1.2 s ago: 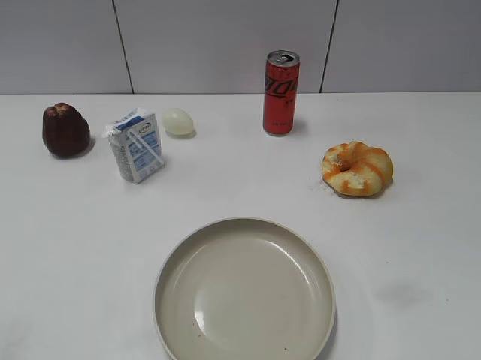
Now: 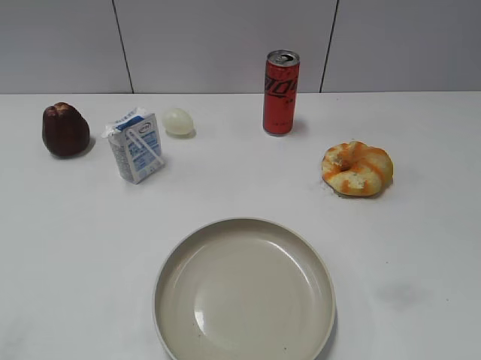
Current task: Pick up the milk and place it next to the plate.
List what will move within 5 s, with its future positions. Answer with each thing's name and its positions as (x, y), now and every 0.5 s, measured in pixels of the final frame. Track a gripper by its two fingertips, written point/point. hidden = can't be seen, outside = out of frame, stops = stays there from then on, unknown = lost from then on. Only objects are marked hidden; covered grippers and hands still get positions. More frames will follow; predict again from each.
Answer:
blue and white milk carton: (136, 146) (136, 146) (136, 146) (136, 146) (136, 146) (148, 140) (166, 132) (186, 129) (227, 170) (243, 189) (237, 188)
robot's left gripper: outside outside outside (48, 113)/(84, 132) (114, 119)/(144, 138) (127, 129)/(152, 145) (132, 143)/(145, 151) (191, 123)/(198, 138) (239, 153)/(241, 171) (250, 183)/(250, 201) (239, 147)/(243, 188)

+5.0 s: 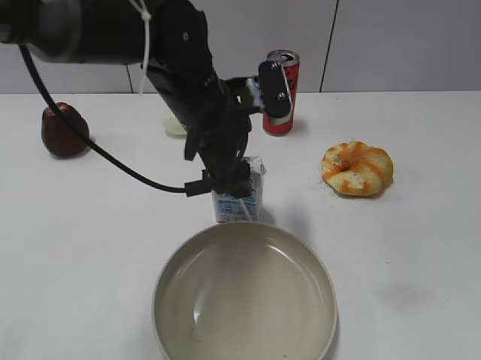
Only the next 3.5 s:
robot's left gripper: (242, 154)/(245, 195) (96, 79)/(124, 103) outside outside outside outside stops

